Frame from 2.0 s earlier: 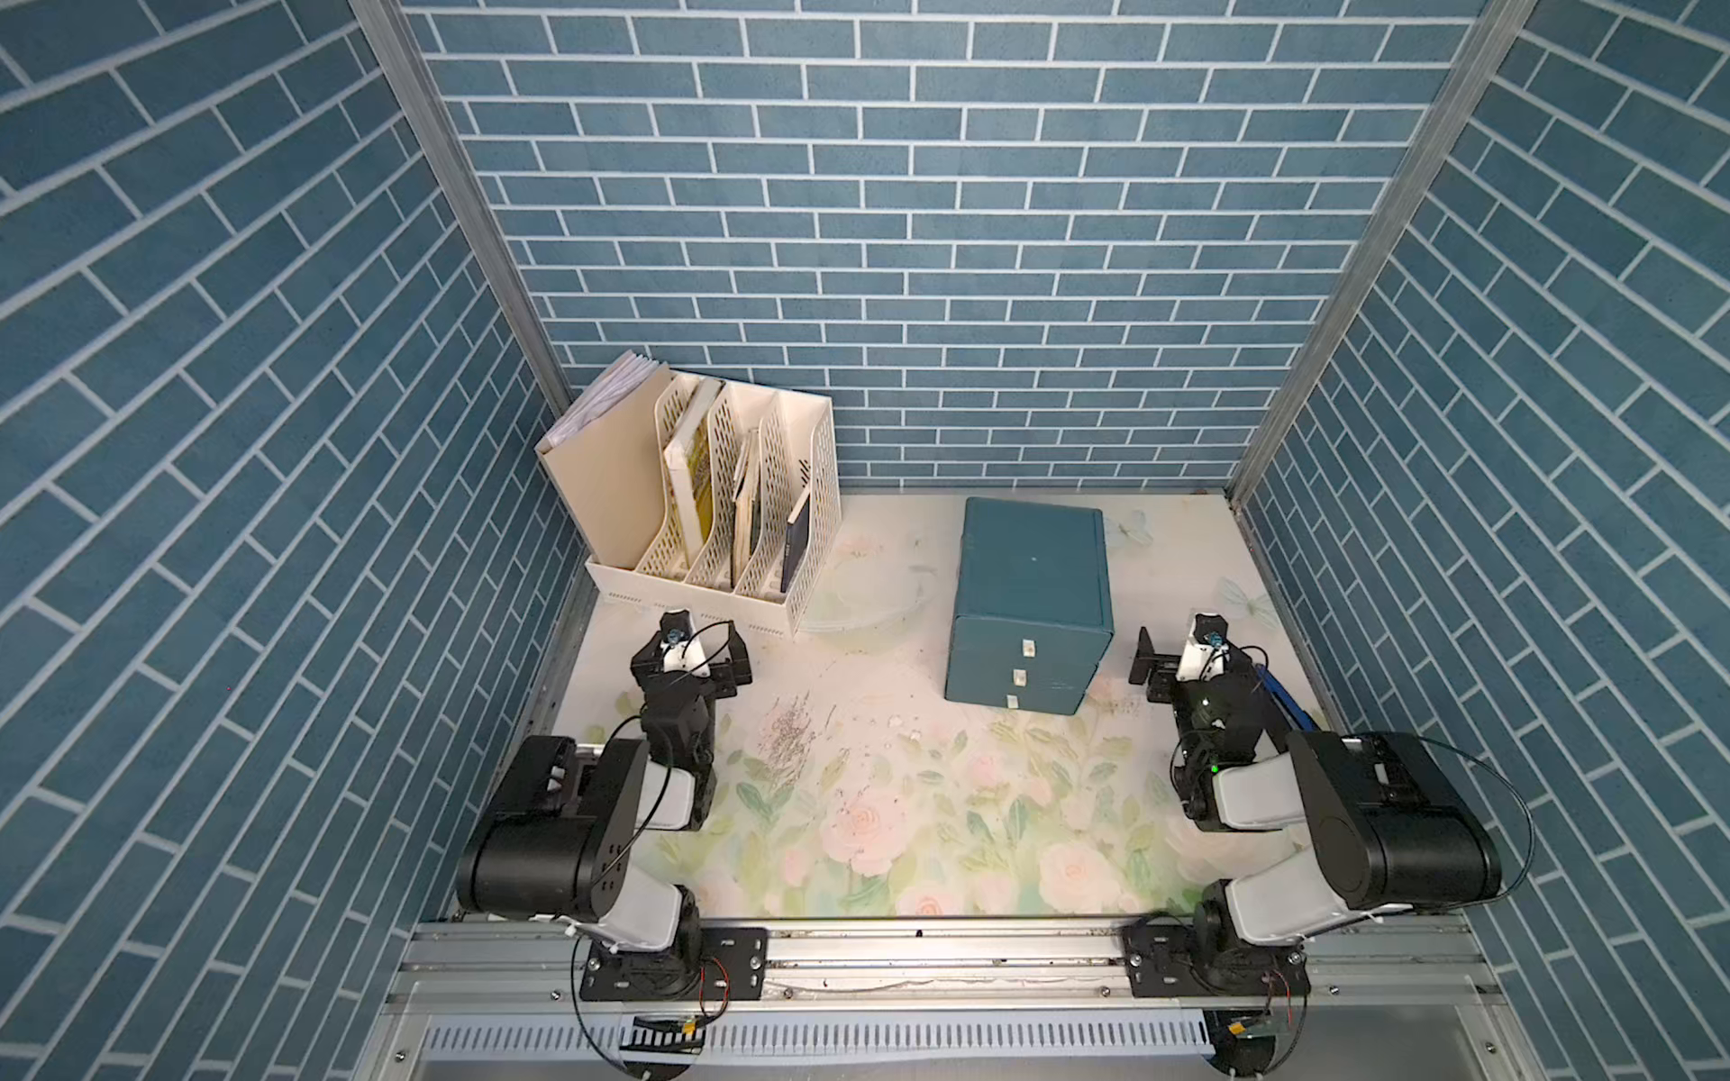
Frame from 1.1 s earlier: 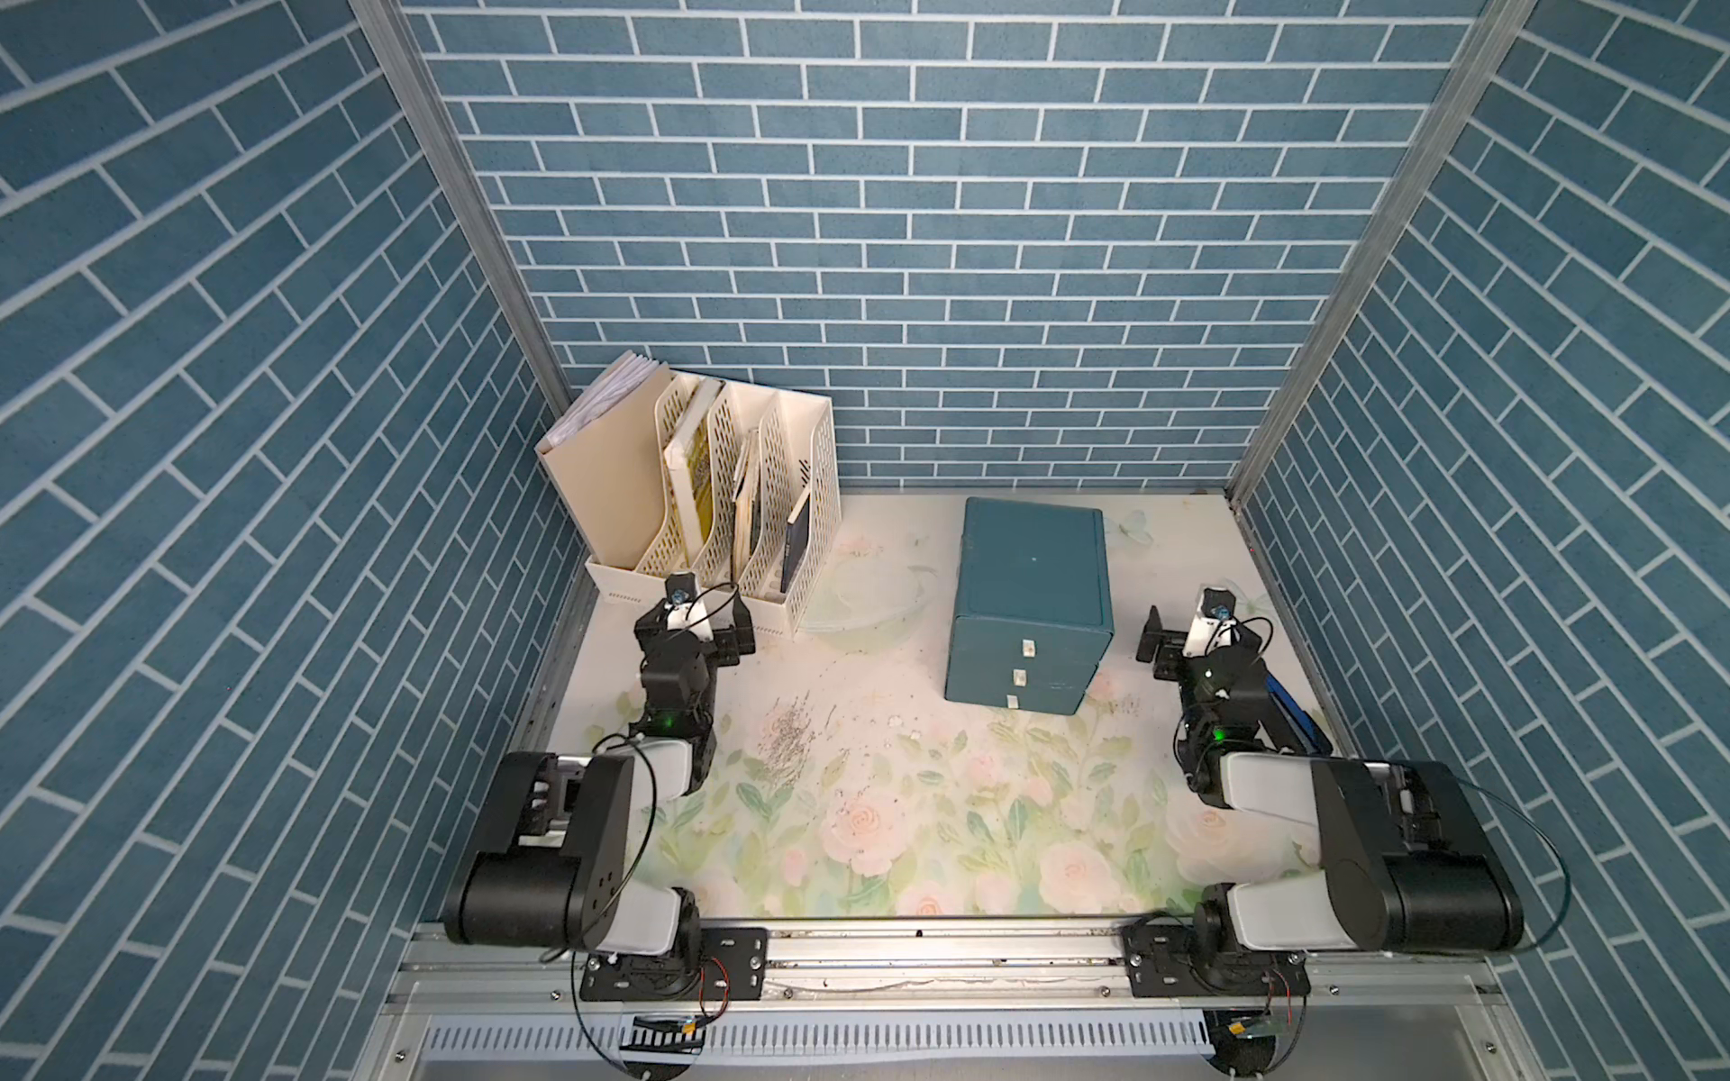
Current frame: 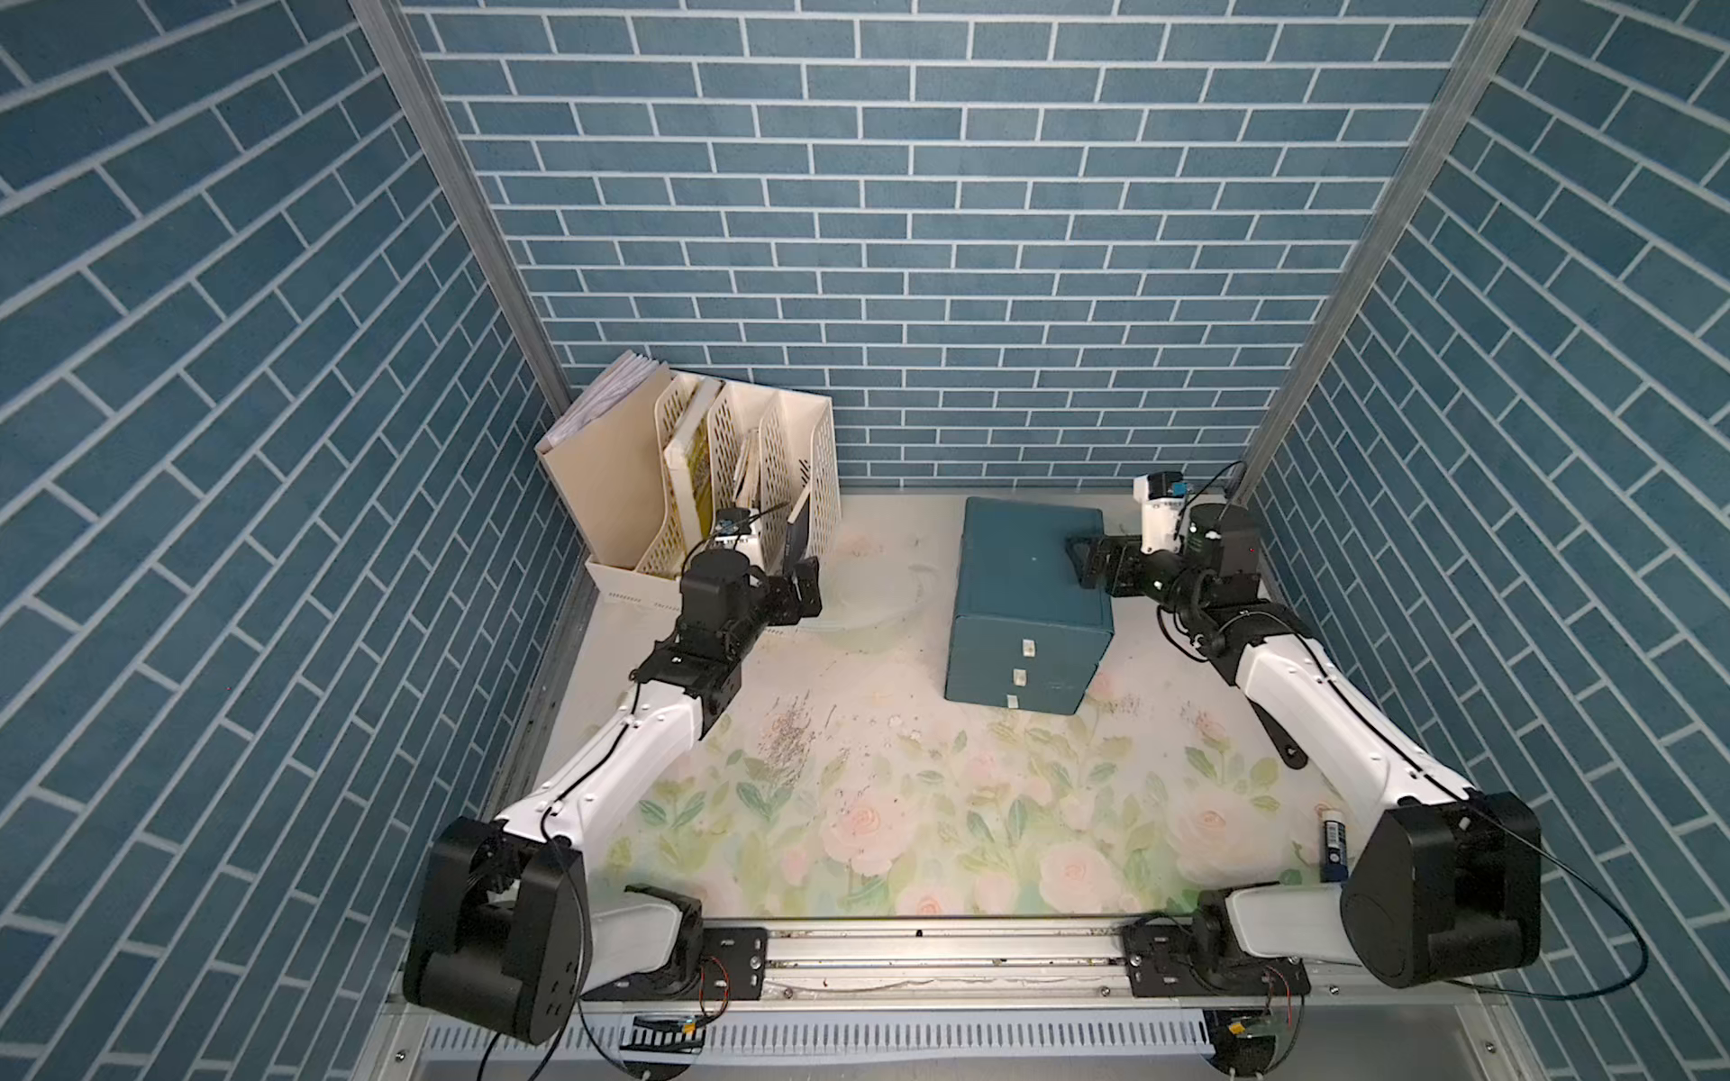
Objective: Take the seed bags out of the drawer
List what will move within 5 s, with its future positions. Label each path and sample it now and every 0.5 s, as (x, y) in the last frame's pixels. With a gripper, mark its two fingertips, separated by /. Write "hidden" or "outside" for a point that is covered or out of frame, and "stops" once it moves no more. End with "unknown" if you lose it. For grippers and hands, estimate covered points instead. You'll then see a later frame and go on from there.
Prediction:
teal drawer cabinet: (1030, 600) (1000, 600) (949, 597) (938, 597) (941, 597) (954, 592) stops
teal top drawer: (1030, 586) (1003, 586) (952, 581) (941, 581) (943, 581) (960, 576) stops
teal middle drawer: (1025, 616) (998, 616) (949, 611) (938, 611) (941, 611) (954, 605) stops
left gripper: (795, 559)/(816, 568) (814, 576)/(830, 578) (846, 580)/(859, 585) (887, 576)/(898, 589) (903, 578)/(916, 592) (916, 573)/(930, 586) stops
right gripper: (1065, 546)/(1103, 540) (1011, 543)/(1043, 535) (955, 528)/(987, 518) (957, 519)/(987, 511) (970, 600)/(1003, 586) (968, 643)/(989, 630) (968, 636)/(986, 625) stops

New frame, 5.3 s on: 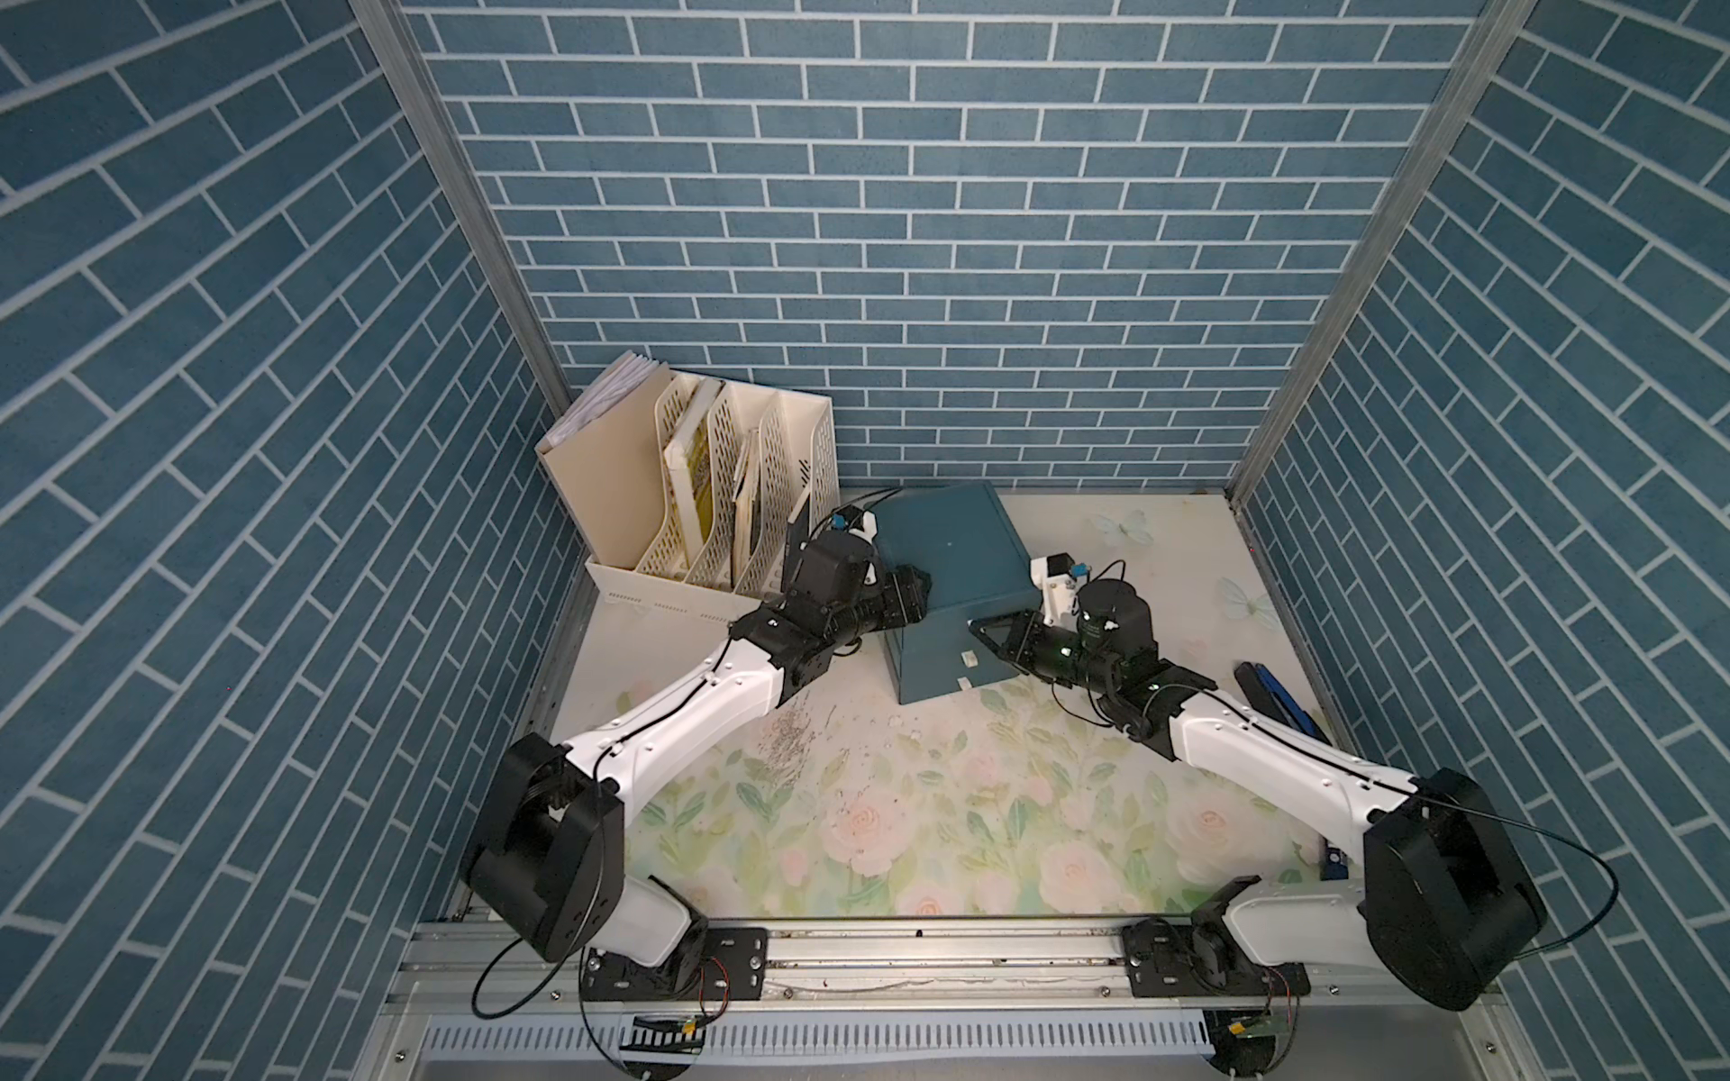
teal top drawer: (960, 576) (965, 589) (976, 627) (983, 652) (988, 669) stops
green seed bag: hidden (962, 578) (973, 616) (982, 642) (987, 659) stops
right gripper: (968, 624)/(973, 622) (976, 640)/(981, 638) (987, 681)/(992, 678) (995, 710)/(1001, 707) (999, 731)/(1007, 724) (996, 729)/(1011, 712) (987, 672)/(1007, 655) (974, 656)/(996, 640) (965, 663)/(992, 653) stops

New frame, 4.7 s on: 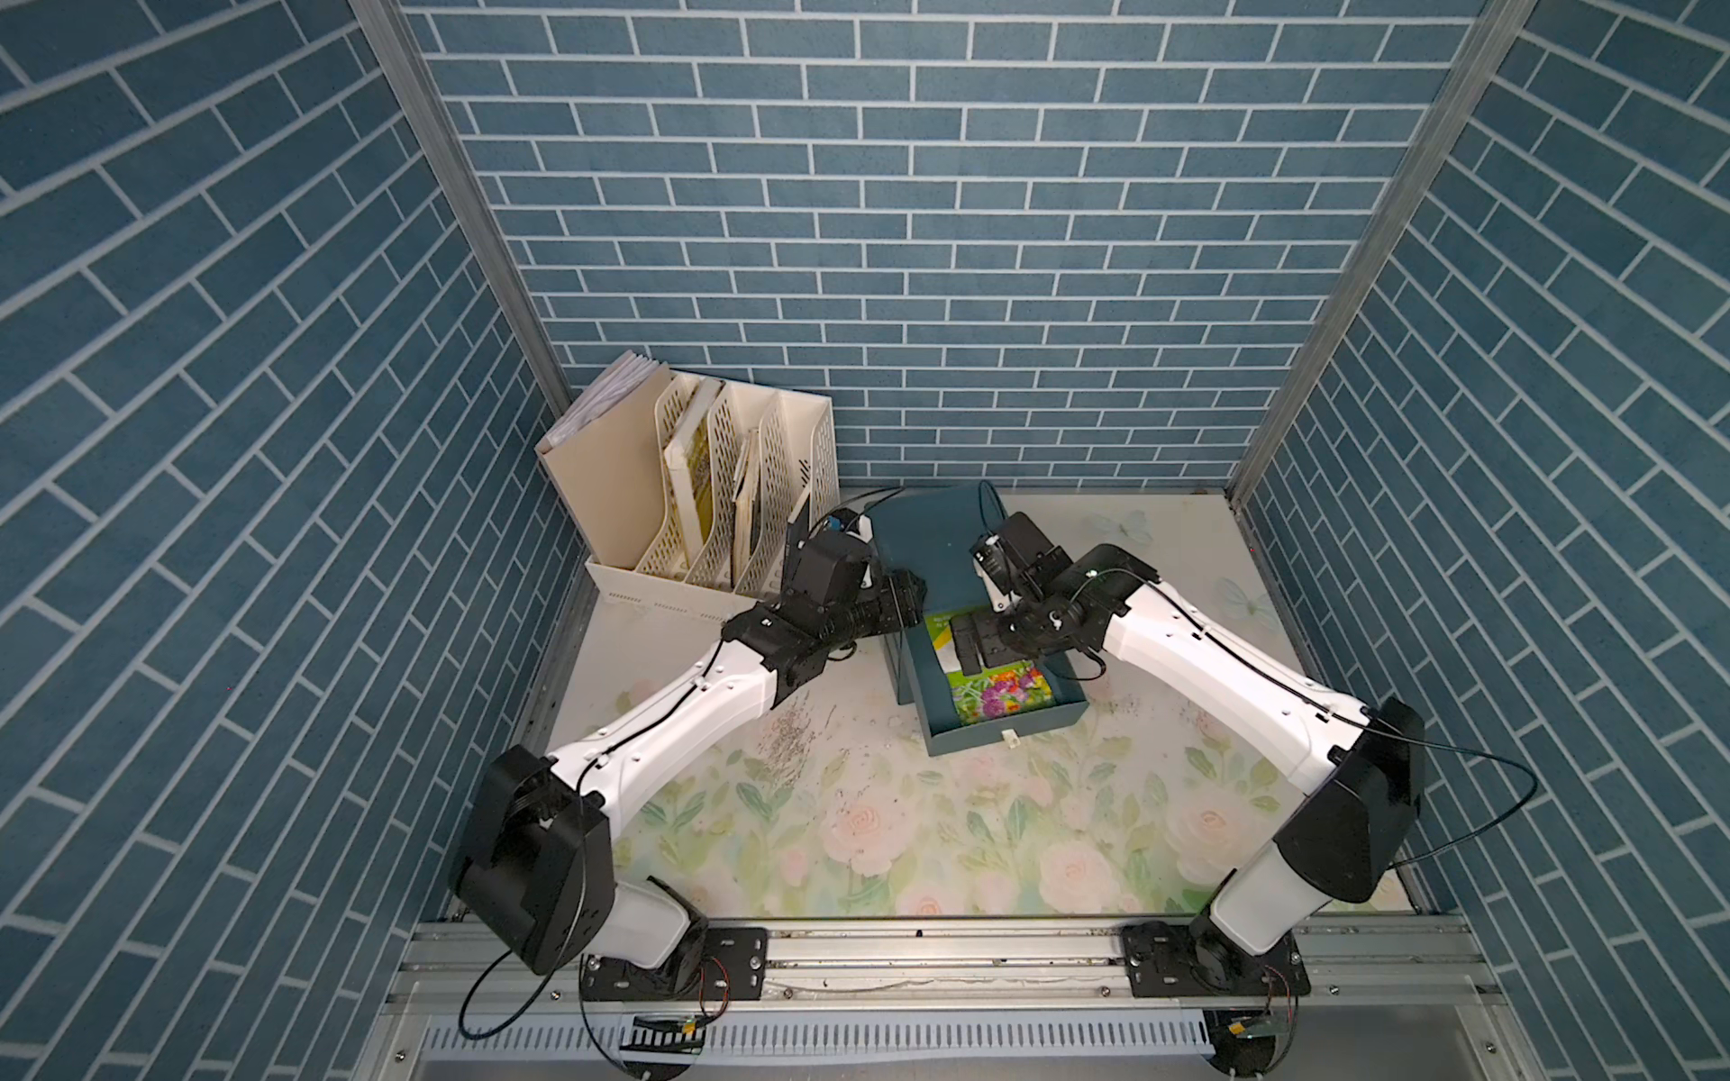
green seed bag: (987, 662) (987, 662) (974, 665) (963, 667) (962, 668) (962, 668) (967, 665) (974, 663) (1000, 665) (1097, 609) (1118, 579)
right gripper: (960, 668)/(989, 662) (960, 673)/(987, 665) (949, 675)/(977, 670) (954, 676)/(973, 668) (963, 673)/(973, 665) (970, 670)/(976, 662) (975, 662)/(980, 654) (984, 655)/(989, 647) (1019, 662)/(1025, 651) (1111, 610)/(1117, 602) (1121, 581)/(1126, 574)

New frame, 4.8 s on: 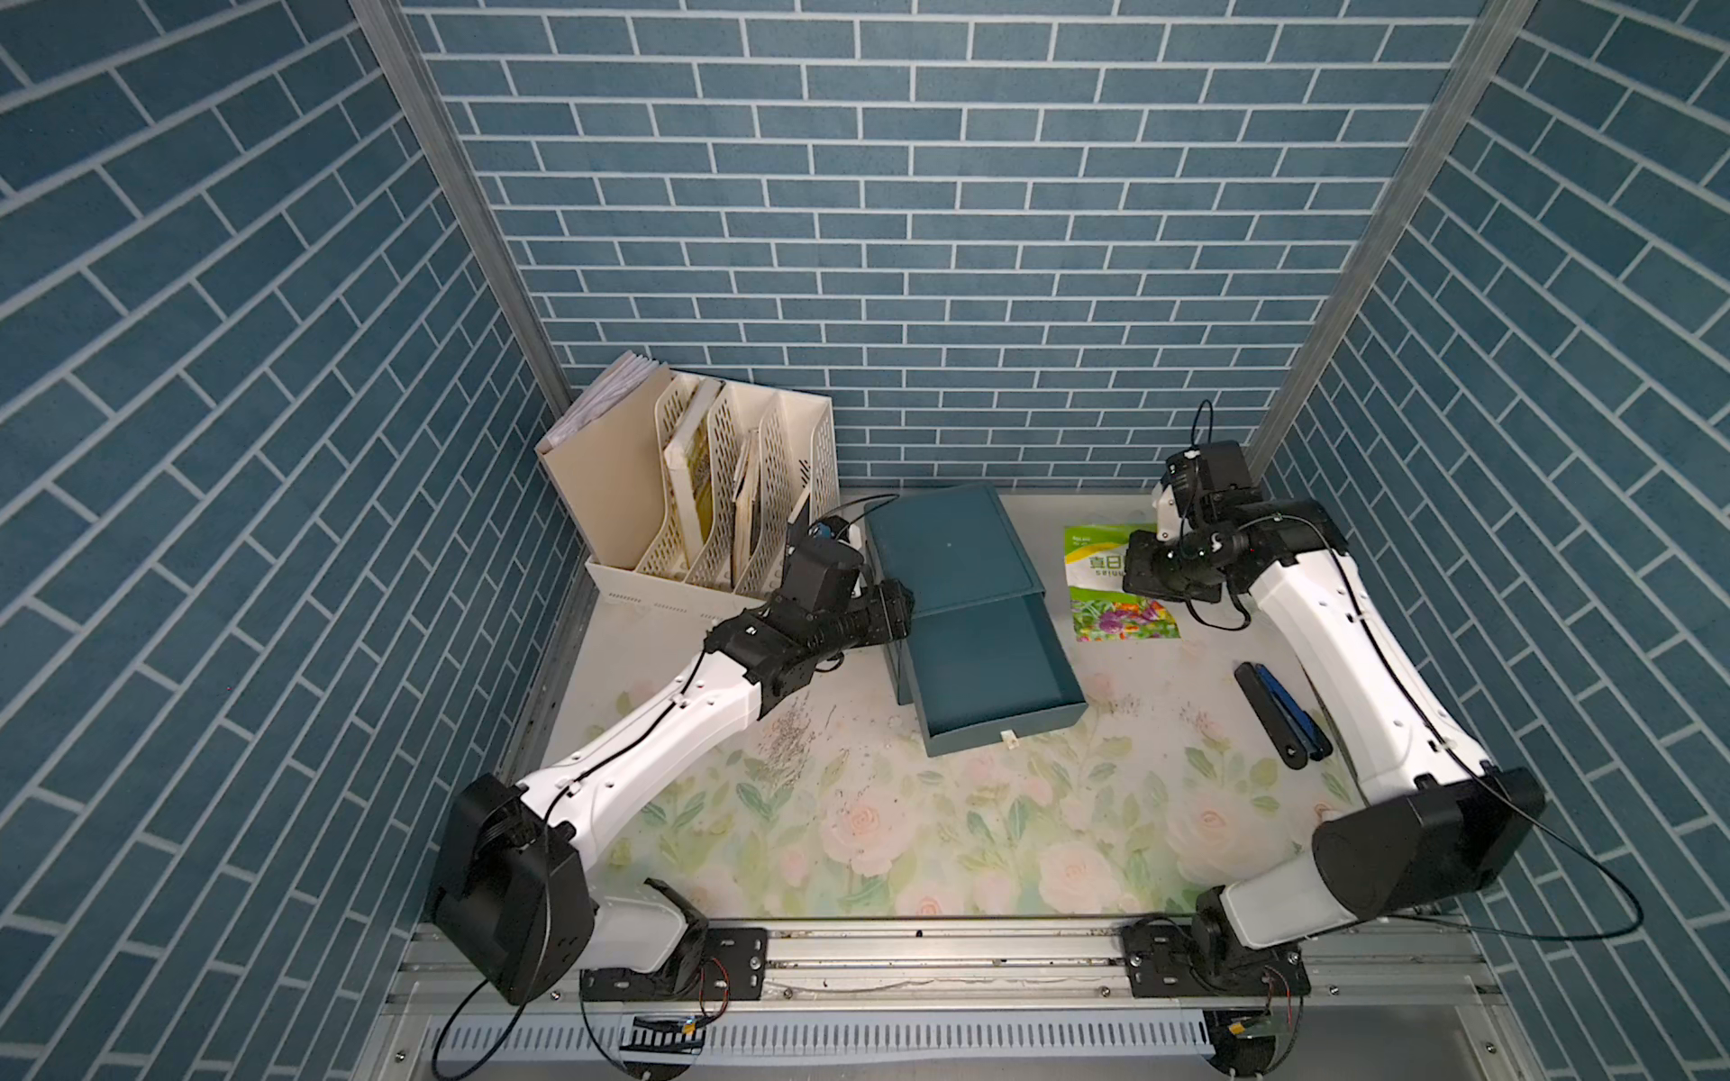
right gripper: (1124, 584)/(1130, 576) (1113, 576)/(1118, 571) (1100, 586)/(1107, 581) (1105, 582)/(1127, 581) (1087, 555)/(1116, 549) (1045, 614)/(1073, 602) (1004, 680)/(1031, 663) (981, 745)/(1007, 728) (977, 752)/(999, 737) (972, 734)/(991, 720) (963, 704)/(982, 691)

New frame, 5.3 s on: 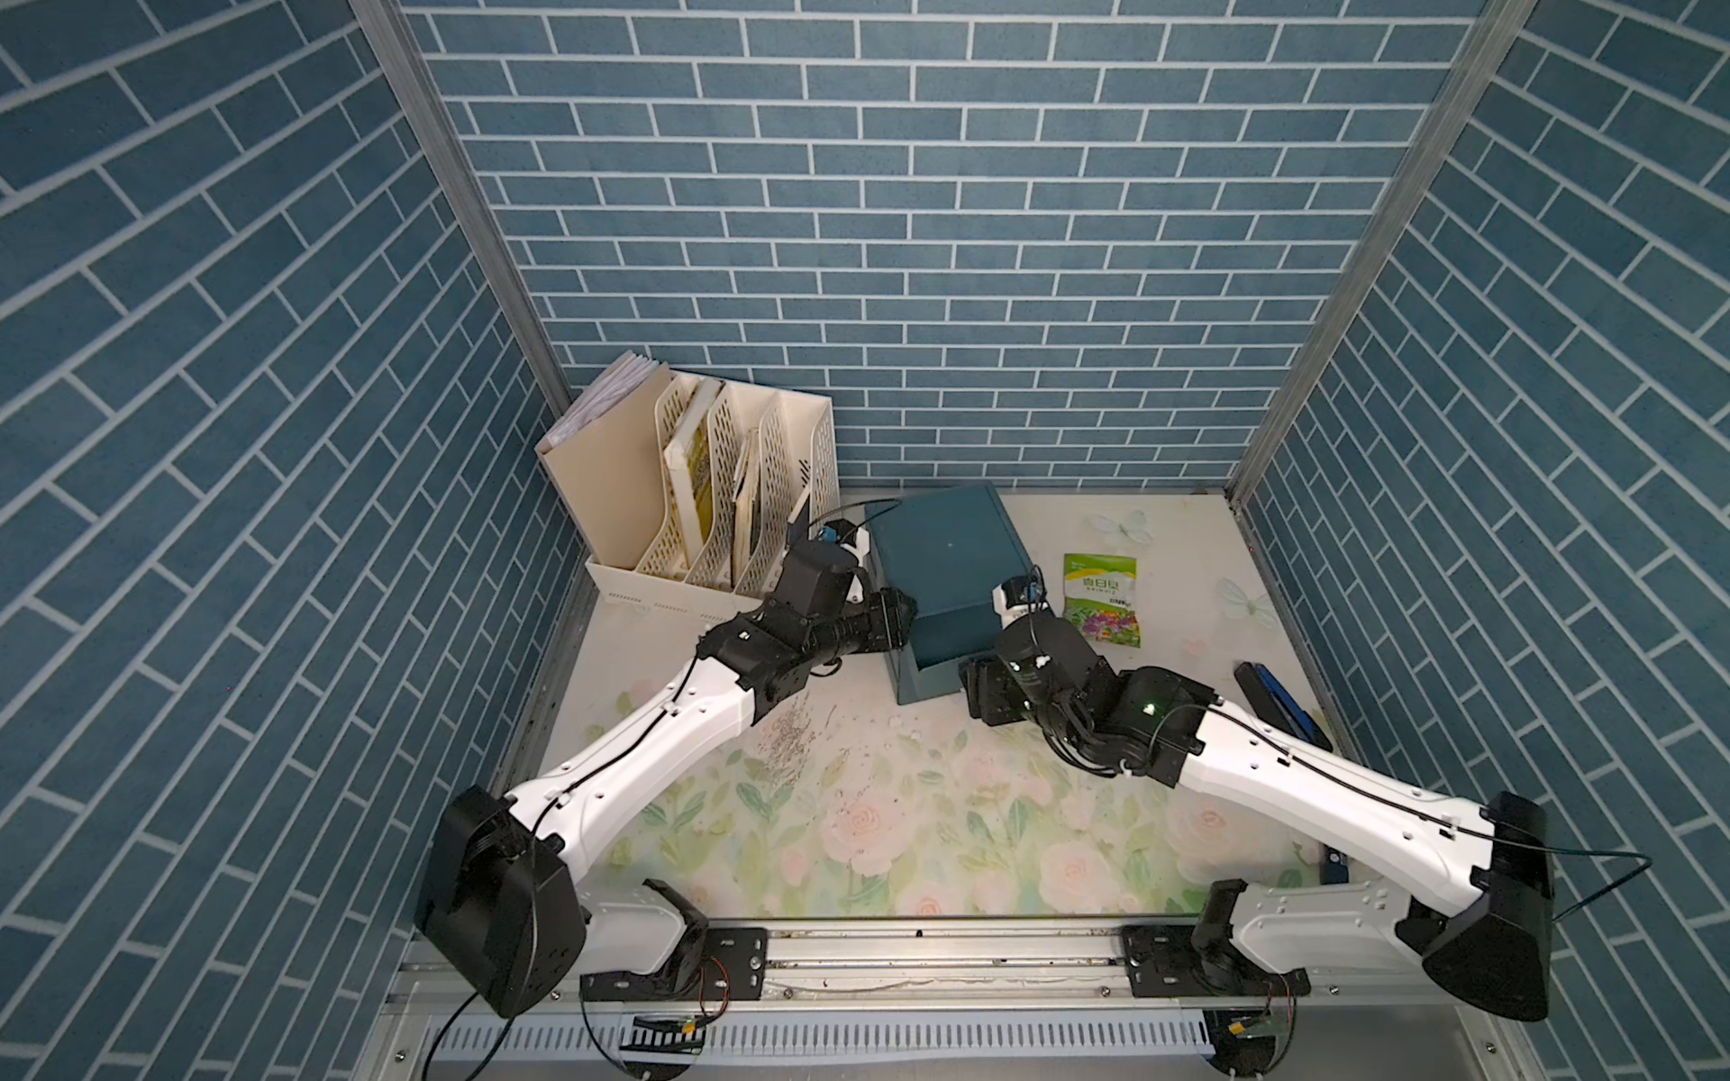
teal top drawer: (973, 616) (962, 583) stops
teal middle drawer: (954, 605) (954, 605) (954, 605) (954, 605) (954, 605) (954, 605) (954, 605) (954, 605) (957, 610) (963, 630) (970, 660)
right gripper: (960, 673)/(978, 662) (956, 637)/(975, 629) (948, 631)/(970, 622) (951, 646)/(973, 637) (951, 672)/(973, 659) (961, 669)/(980, 659) (964, 659)/(979, 653) (964, 659)/(972, 655) (967, 663)/(973, 660) (971, 684)/(977, 681) (973, 719)/(978, 716)

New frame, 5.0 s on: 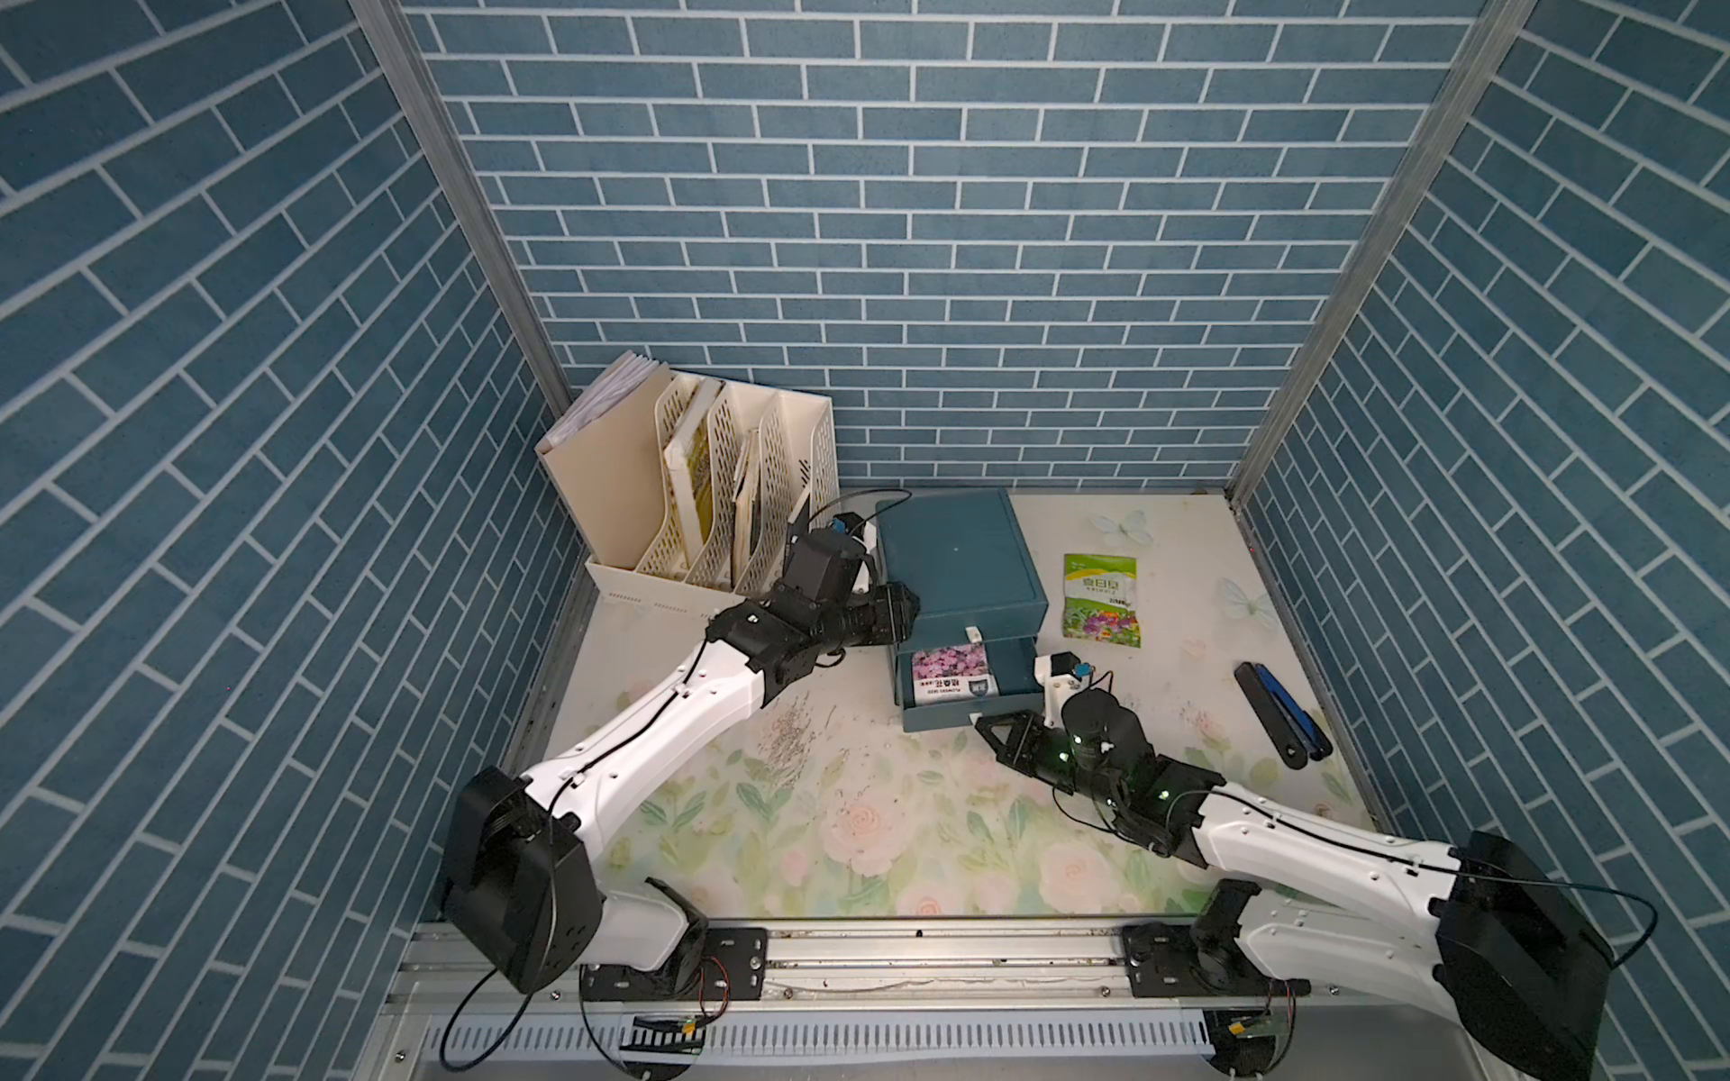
teal middle drawer: (970, 662) (973, 682) (973, 700) (975, 711) stops
pink flower seed bag: (949, 649) (956, 669) (957, 686) (961, 702) (965, 713) stops
right gripper: (973, 722)/(978, 719) (983, 744)/(989, 742) (981, 768)/(987, 765) (983, 785)/(989, 781) (989, 794)/(994, 789) (971, 777)/(993, 763) (967, 742)/(993, 726) (966, 726)/(990, 713) stops

